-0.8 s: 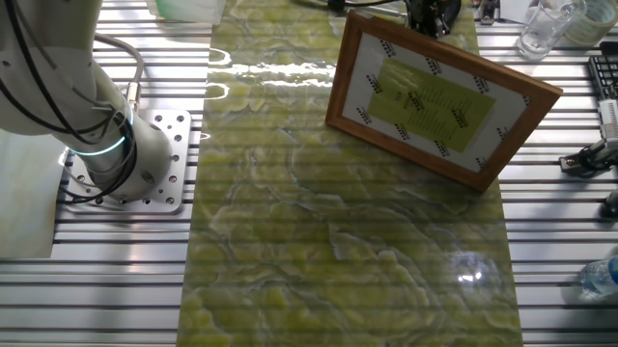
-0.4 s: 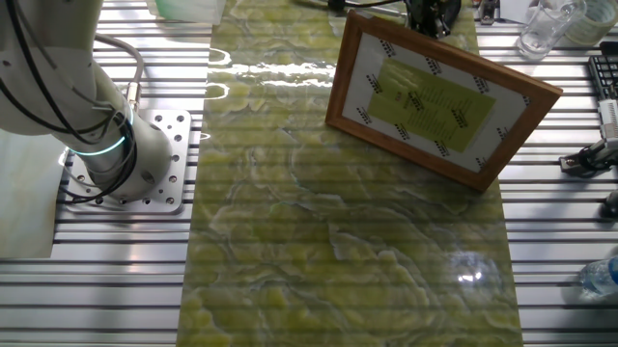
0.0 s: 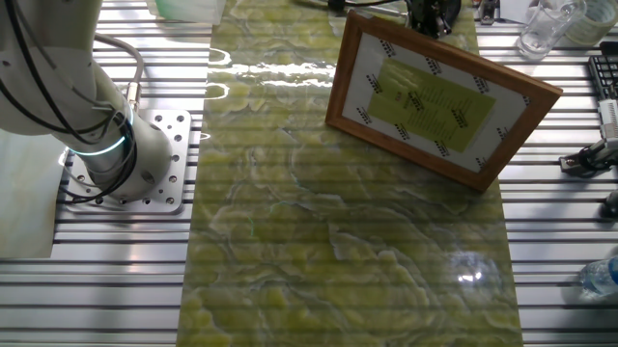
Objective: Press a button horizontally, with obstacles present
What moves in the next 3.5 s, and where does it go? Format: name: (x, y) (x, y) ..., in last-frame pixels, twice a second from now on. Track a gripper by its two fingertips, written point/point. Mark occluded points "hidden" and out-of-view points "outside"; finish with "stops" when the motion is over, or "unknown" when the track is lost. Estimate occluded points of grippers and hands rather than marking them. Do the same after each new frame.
gripper: (417, 45)/(417, 45) (419, 45)/(419, 45) (420, 43)/(420, 43) (420, 46)/(420, 46) (421, 53)/(421, 53) (421, 48)/(421, 48) (418, 36)/(418, 36) (412, 25)/(412, 25)

